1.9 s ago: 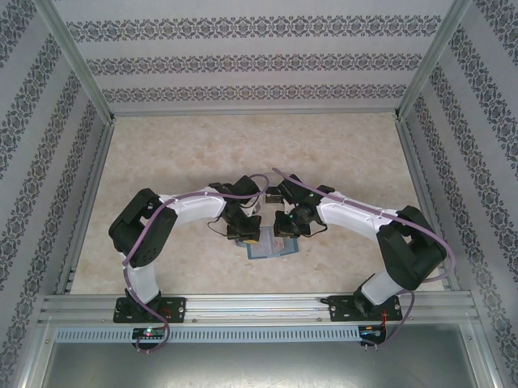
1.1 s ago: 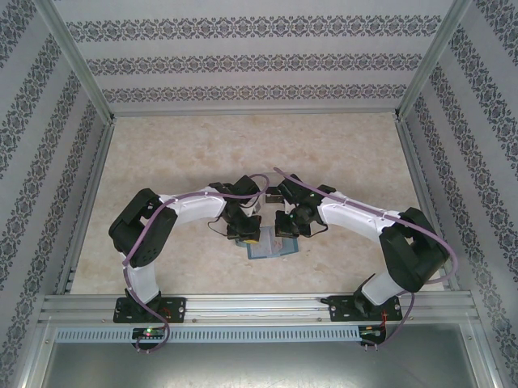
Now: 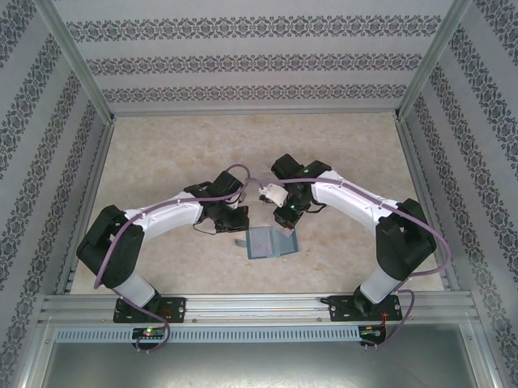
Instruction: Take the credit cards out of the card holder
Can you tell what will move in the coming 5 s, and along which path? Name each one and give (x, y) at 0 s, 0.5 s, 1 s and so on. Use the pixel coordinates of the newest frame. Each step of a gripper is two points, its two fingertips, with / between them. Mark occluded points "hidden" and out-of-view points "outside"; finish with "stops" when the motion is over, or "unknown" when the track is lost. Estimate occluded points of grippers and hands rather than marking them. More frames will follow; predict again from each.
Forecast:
pale pink patterned card: (284, 228) (283, 208) (281, 190) (279, 177) (278, 183) stops
robot's left gripper: (246, 228)/(246, 228) (240, 227)/(240, 227) (236, 224)/(236, 224) (232, 223)/(232, 223) (230, 222)/(230, 222) (230, 223)/(230, 223) (229, 225)/(229, 225) (230, 225)/(230, 225) (230, 225)/(230, 225) (230, 225)/(231, 225) (234, 225)/(235, 225)
robot's right gripper: (281, 223)/(282, 222) (287, 204)/(287, 204) (284, 182)/(284, 181) (281, 174)/(281, 174) (281, 183)/(281, 182) (280, 184)/(280, 181) (281, 183)/(281, 176) (280, 188)/(279, 176) (279, 183)/(278, 171) (280, 177)/(281, 165) (281, 173)/(286, 169)

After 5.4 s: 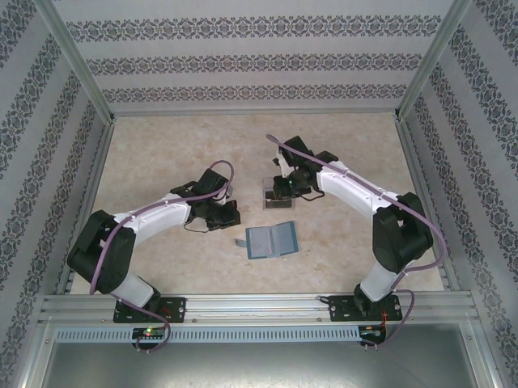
robot's left gripper: (239, 223)/(239, 223) (252, 229)/(252, 229) (247, 238)/(247, 238) (242, 244)/(242, 244) stops
robot's right gripper: (278, 194)/(281, 194) (270, 217)/(271, 217) (261, 232)/(263, 233) (254, 238)/(260, 238) (254, 241)/(262, 241) (255, 240)/(267, 240) (258, 238)/(272, 237) (260, 238)/(271, 237) (268, 237)/(273, 237) (273, 235)/(274, 235) (281, 236)/(282, 236)

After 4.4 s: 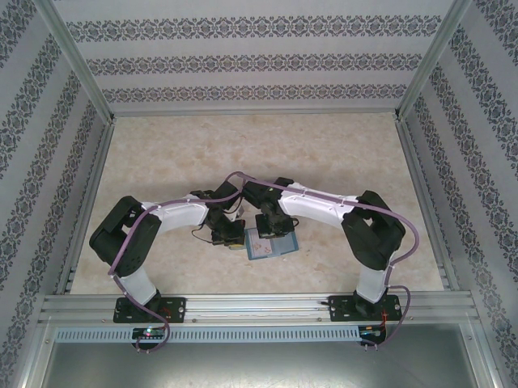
robot's left gripper: (242, 245)/(242, 245) (242, 245)/(242, 245) (243, 245)/(243, 245) (243, 245)/(243, 245) (245, 238)/(245, 238) (246, 237)/(246, 237) (250, 237)/(250, 237) (251, 242)/(251, 242) stops
robot's right gripper: (273, 236)/(274, 236) (279, 234)/(280, 234) (284, 240)/(287, 239) (293, 239)/(299, 238) (298, 236)/(304, 235) (293, 234)/(296, 234) (283, 228)/(287, 228) (259, 231)/(265, 232) (259, 236)/(266, 238) (259, 237)/(267, 238) (266, 236)/(274, 237)

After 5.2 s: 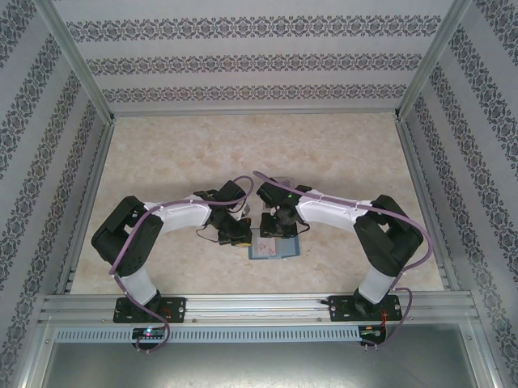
pale pink patterned card: (266, 242) (267, 242) (270, 242) (271, 242) (271, 242) (272, 242) (270, 241) (273, 241) (283, 240) (285, 240) (280, 242)
robot's left gripper: (250, 244)/(250, 244) (255, 242)/(255, 242) (255, 244)/(256, 244) (260, 241)/(260, 240) stops
robot's right gripper: (266, 235)/(275, 236) (263, 239)/(271, 240) (264, 238)/(276, 240) (271, 237)/(282, 239) (273, 238)/(283, 241) (274, 238)/(280, 240) (276, 239)/(278, 240) (279, 237)/(280, 237) (293, 236)/(293, 236) (289, 233)/(289, 234) (283, 235)/(284, 235)

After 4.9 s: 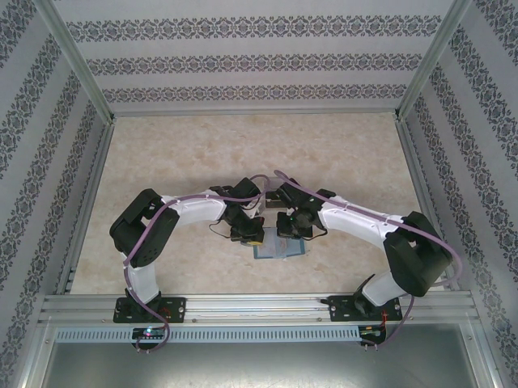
pale pink patterned card: (281, 242) (278, 242) (274, 238) (281, 215) (283, 201) (282, 193) (281, 186) stops
robot's left gripper: (261, 243)/(261, 243) (257, 245)/(257, 245) (253, 245)/(253, 245) (252, 239)/(252, 239) (247, 231)/(247, 231) (240, 229)/(240, 229) (237, 228)/(237, 228) stops
robot's right gripper: (282, 234)/(284, 235) (278, 234)/(279, 234) (275, 231)/(276, 232) (284, 213)/(285, 213) (284, 196)/(285, 196) (283, 188)/(283, 187) (281, 177)/(281, 177) (280, 181)/(280, 181) (280, 186)/(280, 182) (279, 181)/(279, 176) (277, 178)/(278, 175)

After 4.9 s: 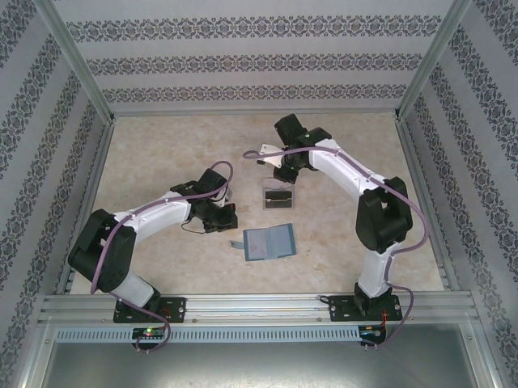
robot's left gripper: (236, 227)/(236, 227) (238, 226)/(238, 226) (241, 230)/(241, 230) (249, 239)/(249, 239) (247, 245)/(247, 245) stops
robot's right gripper: (279, 176)/(280, 173) (272, 185)/(272, 185) (274, 205)/(274, 205) (265, 227)/(265, 227) (256, 234)/(257, 234) (254, 241)/(257, 241) (257, 240)/(265, 241) (262, 240)/(274, 240) (265, 240)/(279, 239) (272, 240)/(279, 239) (279, 240)/(279, 240)

